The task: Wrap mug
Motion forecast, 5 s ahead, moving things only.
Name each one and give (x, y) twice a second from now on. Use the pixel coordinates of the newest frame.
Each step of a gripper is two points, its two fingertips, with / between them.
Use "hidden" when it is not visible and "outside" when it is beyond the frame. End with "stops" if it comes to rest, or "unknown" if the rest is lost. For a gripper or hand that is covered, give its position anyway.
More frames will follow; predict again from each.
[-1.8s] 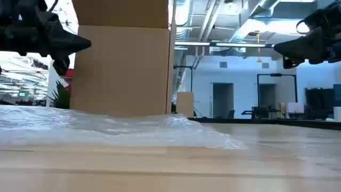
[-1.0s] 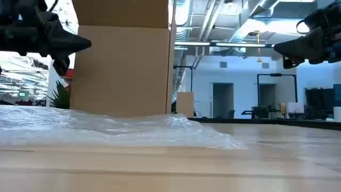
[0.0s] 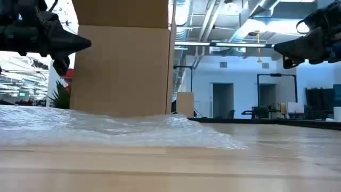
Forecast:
clear bubble wrap sheet: (107, 130) (107, 130) (107, 130) (107, 130) (107, 130) (124, 128) (139, 102) (198, 74) (234, 62) (234, 55) (237, 56)
left gripper: (91, 43)/(90, 45) (91, 43)/(90, 45) (91, 38)/(90, 40) (90, 39)/(89, 42) (89, 41)/(88, 43) (89, 42)/(88, 44) (91, 41)/(90, 43) (97, 45)/(95, 47) (100, 47)/(99, 49) stops
right gripper: (274, 47)/(274, 49) (274, 47)/(274, 49) (281, 10)/(282, 12) (225, 47)/(230, 53) (170, 85)/(178, 93) (186, 111)/(191, 112) outside outside outside outside outside

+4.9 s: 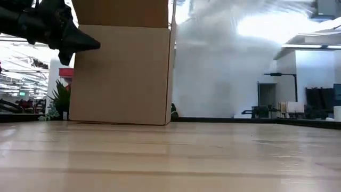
cardboard box: (123, 64) (123, 64) (123, 64) (129, 64) (134, 63) (134, 63) (134, 63) (136, 63) (145, 62) (152, 61) (152, 63)
clear bubble wrap sheet: (232, 51) (258, 75) (285, 100) (289, 131) (285, 145) stops
blue mug: hidden hidden hidden hidden hidden hidden hidden (46, 42) (196, 42) (308, 48) (277, 79)
left gripper: (100, 45)/(99, 47) (96, 53)/(94, 56) (91, 62)/(90, 65) outside outside outside outside (33, 20)/(36, 24) outside outside outside
right gripper: outside outside outside (219, 38)/(224, 41) (217, 44)/(222, 47) outside outside outside outside (277, 50)/(281, 47) (250, 72)/(256, 70)

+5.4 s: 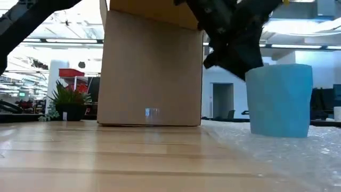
cardboard box: (152, 63) (152, 63) (144, 63) (127, 63) (121, 62) stops
clear bubble wrap sheet: (285, 146) (285, 146) (285, 146) (285, 146) (285, 146) (285, 146) (285, 146) (285, 146) (283, 149) (288, 148) (241, 153)
blue mug: (279, 100) (279, 100) (279, 100) (279, 100) (279, 100) (279, 100) (279, 100) (279, 100) (279, 101) (320, 99) (295, 99)
right gripper: (253, 84)/(259, 83) (286, 40)/(290, 41) (240, 30)/(247, 37) (185, 37)/(191, 44) (202, 26)/(208, 32) (264, 8)/(268, 11) (281, 32)/(285, 33) (275, 74)/(281, 75) (276, 85)/(280, 86) (322, 83)/(326, 84) (299, 85)/(303, 85)

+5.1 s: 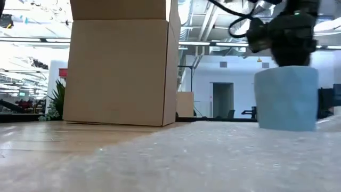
clear bubble wrap sheet: (229, 155) (250, 151) (250, 151) (248, 153) (248, 153) (248, 153) (249, 150) (250, 135) (251, 120) (247, 121) (251, 129)
blue mug: (287, 99) (269, 81) (260, 98) (262, 102) stops
right gripper: (291, 85)/(295, 86) (267, 64)/(271, 65) (261, 81)/(264, 82) (291, 59)/(296, 60) (331, 29)/(335, 30) outside outside outside (269, 27)/(271, 28) (241, 35)/(244, 37) (237, 63)/(240, 64)

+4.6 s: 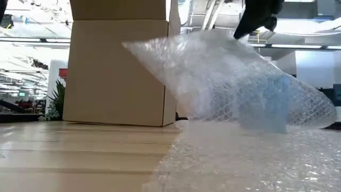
clear bubble wrap sheet: (246, 122) (252, 131) (256, 136) (256, 136) (256, 136) (255, 137) (251, 139) (249, 139) stops
right gripper: (234, 37)/(237, 39) (238, 70)/(241, 71) (240, 92)/(243, 93) (244, 84)/(248, 86) (251, 65)/(256, 69) (259, 78)/(263, 79) (260, 103)/(264, 103) (259, 98)/(263, 99) (255, 76)/(259, 76) (256, 103)/(260, 103) (255, 80)/(259, 81)

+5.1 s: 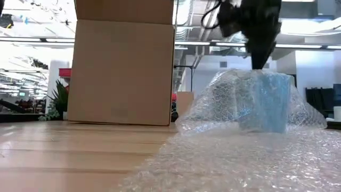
clear bubble wrap sheet: (248, 139) (246, 139) (241, 140) (241, 140) (241, 140) (262, 134) (287, 114) (294, 120) (298, 116) (292, 101) (290, 104)
blue mug: (263, 103) (263, 103) (261, 102) (261, 102) (261, 102) (268, 101) (312, 53) (331, 84) (336, 96) stops
right gripper: (255, 73)/(258, 73) (257, 84)/(261, 84) (252, 104)/(256, 105) (255, 69)/(258, 69) (256, 81)/(262, 81) (261, 108)/(268, 107) (305, 63)/(311, 61) (328, 91)/(335, 90) (330, 86)/(338, 85) (305, 58)/(312, 57) (301, 35)/(309, 35)

